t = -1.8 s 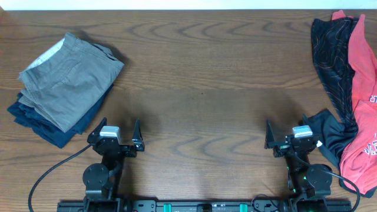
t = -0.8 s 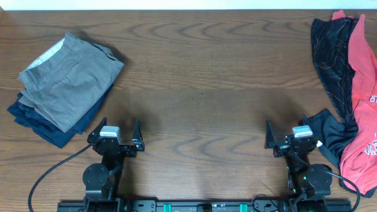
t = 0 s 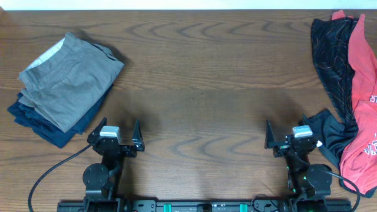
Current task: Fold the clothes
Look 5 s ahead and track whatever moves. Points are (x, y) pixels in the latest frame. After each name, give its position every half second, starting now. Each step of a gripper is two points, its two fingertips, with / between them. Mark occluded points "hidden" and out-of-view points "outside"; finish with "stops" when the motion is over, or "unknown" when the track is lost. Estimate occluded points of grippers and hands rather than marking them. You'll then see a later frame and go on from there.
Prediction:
black printed jersey: (343, 100) (343, 100) (343, 100) (343, 100) (343, 100) (343, 100) (343, 100) (343, 100) (329, 102) (299, 102) (284, 102)
red T-shirt: (365, 112) (365, 112) (365, 112) (365, 112) (365, 112) (365, 112) (365, 112) (365, 112) (359, 110) (334, 109) (321, 109)
robot's left gripper: (108, 118)/(139, 121) (108, 118)/(139, 120) (108, 118)/(139, 120) (108, 118)/(139, 120) (111, 123)/(141, 125) (109, 127)/(140, 127) (117, 131)/(146, 130) (117, 131)/(146, 130) (116, 129)/(146, 128) (116, 124)/(145, 124) (124, 121)/(151, 118)
robot's right gripper: (267, 121)/(300, 115) (267, 121)/(300, 115) (267, 121)/(300, 115) (267, 121)/(300, 115) (267, 124)/(298, 121) (269, 127)/(300, 127) (276, 121)/(305, 126) (306, 131)/(332, 141) (287, 123)/(287, 123) (192, 116)/(192, 116) (208, 111)/(227, 106)

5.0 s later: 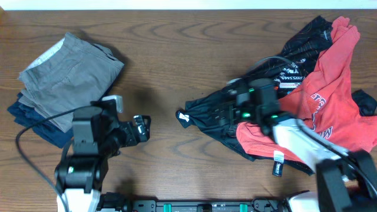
black printed jersey: (284, 102) (284, 102) (285, 102) (285, 102) (284, 102) (280, 102) (275, 102) (275, 102) (275, 102) (263, 96) (228, 91)
red T-shirt: (321, 109) (321, 109) (321, 109) (321, 109) (320, 109) (323, 106) (329, 101) (329, 101) (329, 101) (317, 106) (295, 122)
robot's left gripper: (124, 121)/(151, 118) (160, 121)/(181, 118) (194, 116)/(208, 114) (197, 95)/(197, 95) (192, 98)/(193, 98) (182, 103)/(182, 103) (124, 57)/(124, 57) (170, 100)/(187, 96) (204, 126)/(223, 121) (201, 117)/(201, 117) (125, 48)/(131, 45)
robot's right gripper: (208, 111)/(227, 106) (268, 120)/(293, 132) (271, 120)/(293, 130) (247, 127)/(266, 129) (236, 130)/(247, 129) (279, 134)/(279, 134) (365, 155)/(365, 155) (362, 152)/(363, 153) stops

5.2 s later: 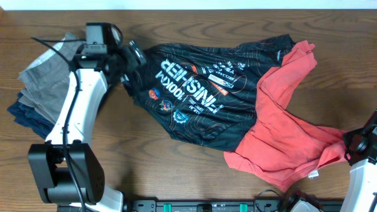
black printed jersey: (210, 91) (210, 91) (210, 91) (209, 90) (208, 88) (209, 88) (209, 88) (209, 88) (194, 93) (182, 98) (181, 99)
red T-shirt: (285, 131) (286, 132) (286, 132) (301, 127) (329, 126) (361, 140) stops
robot's left gripper: (124, 72)/(147, 58) (164, 127)/(190, 121) (193, 142)/(218, 139) (204, 142)/(205, 142) (202, 141)/(203, 140) (197, 144)/(214, 142) (217, 149)/(237, 143) (231, 133)/(234, 131) (169, 145)/(170, 145) (138, 143)/(139, 143) (140, 143)/(141, 143)
robot's right gripper: (362, 146)/(365, 152) (317, 100)/(331, 110) (262, 102)/(280, 106) (276, 113)/(276, 113) outside outside (331, 90)/(341, 97) (326, 93)/(336, 99) (325, 93)/(336, 100) (295, 99)/(305, 104) (246, 98)/(262, 98)

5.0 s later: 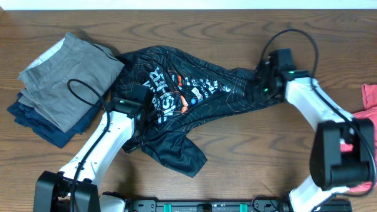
black printed jersey: (181, 99) (182, 99) (188, 96) (196, 90) (198, 90) (198, 90) (198, 90) (198, 90) (199, 90) (207, 90) (214, 90)
robot's left gripper: (140, 143)/(141, 143) (140, 142)/(141, 142) (140, 142)/(141, 142) (142, 138)/(142, 138) (143, 135)/(143, 135) (143, 135)/(143, 135) (143, 135)/(143, 135) (143, 135)/(143, 135) (143, 135)/(143, 135) (148, 119)/(149, 119) (147, 129)/(158, 123)
robot's right gripper: (246, 98)/(262, 98) (256, 100)/(256, 100) (269, 65)/(269, 65) (284, 18)/(303, 24) (289, 89)/(312, 96) (283, 93)/(297, 108) (293, 97)/(301, 107) (294, 94)/(303, 107) (296, 101)/(296, 101) (339, 110)/(339, 110) (335, 120)/(335, 120)

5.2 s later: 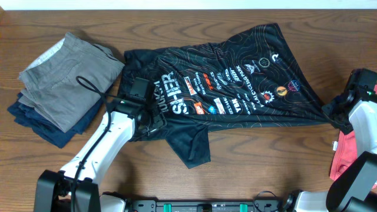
black printed jersey: (217, 90) (217, 90) (217, 90) (217, 90) (217, 90) (221, 86) (223, 89) (221, 106) (234, 112) (239, 77) (259, 65)
robot's left gripper: (145, 131)/(163, 123) (158, 126)/(173, 119) (164, 120)/(176, 114) (166, 117)/(175, 113) (171, 108)/(172, 108) (166, 100)/(167, 100) (130, 89)/(131, 89) (108, 85)/(108, 85) (127, 60)/(127, 60) outside outside
robot's right gripper: (335, 120)/(335, 120) (335, 121)/(335, 121) (335, 121)/(335, 121) (334, 121)/(334, 121) (334, 122)/(334, 122) (328, 121)/(328, 121) (371, 96)/(371, 96) outside outside (368, 11)/(368, 11) outside

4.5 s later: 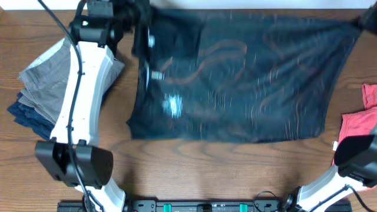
black printed jersey: (239, 77) (259, 65) (280, 54) (283, 61) (283, 61) (283, 61) (283, 61) (279, 63) (264, 71) (244, 85) (243, 85)
robot's left gripper: outside outside (141, 48)/(141, 48) (188, 89)/(204, 88) (217, 105)/(235, 105) (235, 103)/(251, 102) (246, 104)/(249, 104) (226, 105)/(226, 105) (171, 101)/(171, 101) (153, 124)/(154, 124) (152, 116)/(152, 116)
robot's right gripper: (368, 11)/(368, 11) outside outside (363, 102)/(363, 102) (364, 102)/(364, 102) (363, 102)/(363, 102) (363, 102)/(363, 102) (362, 104)/(362, 104) (356, 124)/(356, 124) (351, 144)/(351, 144) (350, 136)/(350, 136)

